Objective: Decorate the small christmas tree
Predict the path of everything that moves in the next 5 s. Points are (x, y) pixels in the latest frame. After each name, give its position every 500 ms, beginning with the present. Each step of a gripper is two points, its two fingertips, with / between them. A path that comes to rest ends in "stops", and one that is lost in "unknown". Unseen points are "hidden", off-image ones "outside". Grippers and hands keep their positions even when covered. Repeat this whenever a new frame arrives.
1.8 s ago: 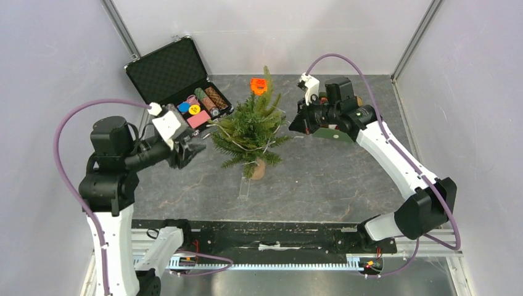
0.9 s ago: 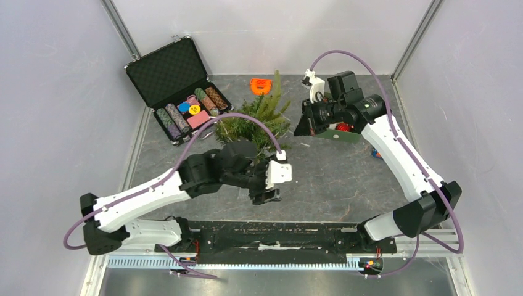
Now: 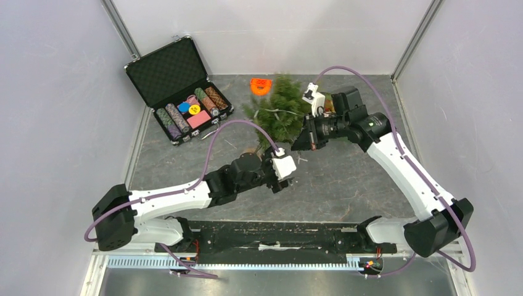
small christmas tree: (275, 119) (301, 147) (302, 145) (301, 144) (300, 142) (299, 142) (299, 142) (297, 134) (294, 113) (278, 135) (271, 149)
clear battery box of the string lights: hidden (235, 144) hidden hidden hidden hidden hidden hidden (259, 149) (287, 156) hidden
left gripper: (290, 183)/(288, 179) (278, 166)/(275, 162) (277, 151)/(274, 146) (276, 147)/(273, 142) (276, 147)/(273, 142) (276, 147)/(273, 142) (276, 147)/(274, 142) (268, 140)/(266, 135) (245, 123)/(242, 118) (253, 133)/(251, 128) (251, 149)/(249, 142)
right gripper: (291, 148)/(293, 150) (292, 142)/(294, 146) (320, 136)/(325, 147) (337, 145)/(340, 155) (340, 140)/(348, 150) (336, 139)/(342, 148) (333, 138)/(336, 145) (324, 124)/(326, 130) (305, 85)/(308, 89) (287, 107)/(286, 111) (279, 120)/(277, 125)

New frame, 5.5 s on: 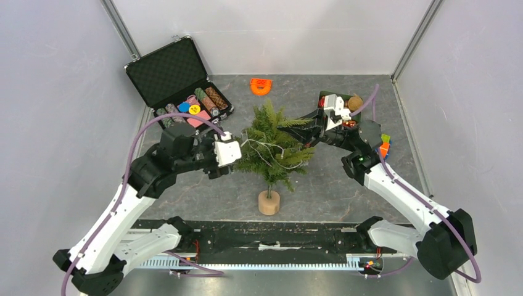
small christmas tree: (272, 153) (269, 163) (265, 172) (257, 162) (251, 160) (248, 168) (255, 164) (256, 157) (259, 160) (263, 165) (264, 165)
clear battery box of the string lights: hidden hidden hidden (297, 155) (298, 154) (299, 153) hidden hidden hidden (246, 95) hidden
left gripper: (237, 169)/(235, 161) (250, 162)/(249, 154) (264, 155)/(263, 148) (260, 143)/(258, 137) (256, 143)/(255, 138) (257, 153)/(257, 148) (267, 153)/(267, 148) stops
right gripper: (280, 124)/(279, 129) (273, 133)/(271, 140) (265, 141)/(263, 151) (288, 126)/(278, 155) (301, 124)/(291, 156) (299, 137)/(297, 157) (288, 138)/(292, 153) (289, 140)/(292, 150) (274, 127)/(277, 134) (238, 102)/(239, 107) (227, 120)/(230, 125)

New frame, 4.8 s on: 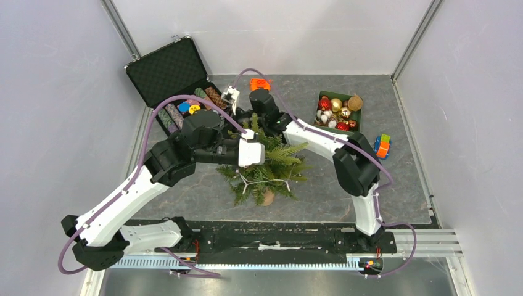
small christmas tree: (264, 165) (264, 165) (263, 161) (261, 156) (261, 149) (261, 140) (260, 133) stops
left gripper: (268, 157)/(268, 152) (267, 157)/(267, 152) (266, 151)/(265, 146) (264, 145)/(262, 140) (267, 138)/(264, 134) (273, 132)/(270, 127) (276, 129)/(270, 121) (272, 134)/(259, 116) (266, 124)/(252, 107) (239, 128)/(228, 111) (211, 112)/(203, 101)
right gripper: (226, 117)/(228, 122) (230, 125)/(233, 131) (246, 113)/(252, 121) (263, 102)/(271, 112) (278, 108)/(287, 121) (291, 129)/(300, 145) (302, 140)/(305, 158) (309, 134)/(296, 153) (311, 131)/(294, 149) (314, 132)/(312, 150) (350, 102)/(345, 121)

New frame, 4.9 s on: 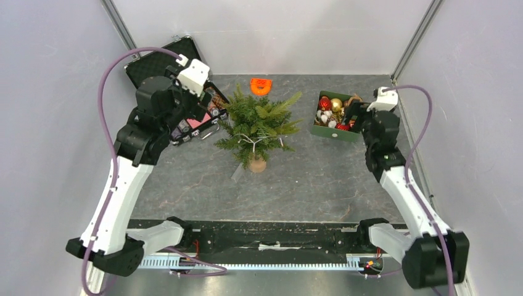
left gripper: (212, 110)/(203, 99) (206, 126)/(203, 112) (203, 136)/(203, 120) (204, 136)/(204, 120) (206, 137)/(206, 120) (207, 137)/(208, 121) (209, 139)/(211, 124) (211, 141)/(215, 129) (212, 143)/(218, 133) stops
right gripper: (350, 103)/(345, 122) (348, 98)/(346, 115) (348, 95)/(347, 111) (349, 96)/(349, 111) (351, 96)/(351, 111) (337, 102)/(338, 116) (329, 104)/(330, 119) (335, 99)/(337, 116) (342, 94)/(343, 112) (344, 92)/(345, 109) (347, 91)/(348, 107)

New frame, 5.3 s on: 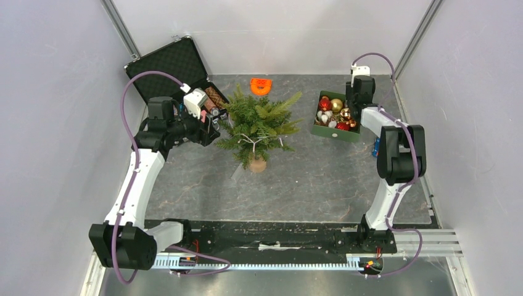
brown twine ball ornament: hidden hidden (232, 124) (209, 163) (202, 167) (201, 167) (202, 171) (221, 150) stops
left gripper: (212, 142)/(220, 133) (214, 147)/(210, 134) (213, 161)/(199, 139) (208, 188)/(198, 156) (209, 180)/(203, 155) (206, 176)/(202, 159) (209, 178)/(202, 163) (223, 160)/(219, 143) (225, 158)/(221, 141) stops
right gripper: (349, 90)/(350, 106) (297, 94)/(295, 110) (236, 115)/(231, 130) (212, 156)/(206, 167) (206, 160)/(199, 171) (216, 160)/(209, 173) (243, 160)/(237, 183) (283, 161)/(269, 183) (285, 160)/(272, 181) (280, 160)/(268, 182) (253, 164)/(246, 184)

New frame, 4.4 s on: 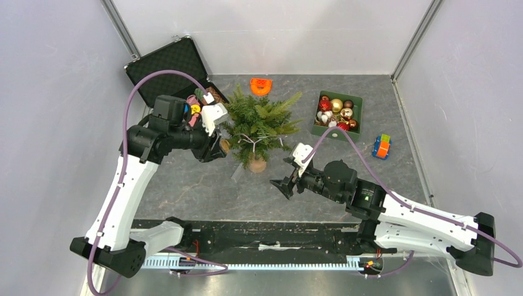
right gripper: (284, 159)/(270, 182) (257, 166)/(249, 187) (230, 149)/(231, 160) (226, 138)/(227, 144) (226, 139)/(227, 145) (226, 139)/(227, 145) (226, 139)/(228, 145) (226, 138)/(227, 143) (229, 140)/(230, 147) (234, 145)/(235, 153) (238, 151)/(240, 160)

